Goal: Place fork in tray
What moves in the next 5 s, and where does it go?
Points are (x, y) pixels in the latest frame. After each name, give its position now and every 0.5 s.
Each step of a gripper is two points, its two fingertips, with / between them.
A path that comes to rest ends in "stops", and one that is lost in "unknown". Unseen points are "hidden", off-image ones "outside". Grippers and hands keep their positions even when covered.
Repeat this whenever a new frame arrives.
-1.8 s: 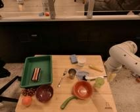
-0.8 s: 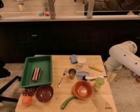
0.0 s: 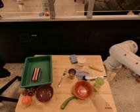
robot's right gripper: (108, 81)/(104, 65) (97, 78)/(89, 63) (81, 77)/(71, 63) (72, 75)/(62, 64) (72, 75)/(62, 64) (70, 79)/(58, 68) (66, 84)/(55, 74) (65, 85)/(54, 76) (65, 84)/(54, 76) (66, 83)/(55, 76) (66, 81)/(56, 75)

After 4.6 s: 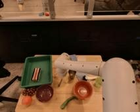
metal fork: (63, 78) (63, 78) (63, 78) (63, 78) (62, 78) (62, 78) (62, 78) (63, 76) (61, 70) (55, 69) (48, 70)
robot's right gripper: (66, 83)/(55, 76) (65, 81)/(56, 75) (65, 81)/(57, 76) (64, 79)/(59, 77) (64, 80)/(59, 77) (63, 79)/(60, 78) (62, 79)/(61, 79) (62, 77)/(62, 77) (61, 71)/(60, 71) (54, 66)/(53, 66) (47, 69)/(46, 69)

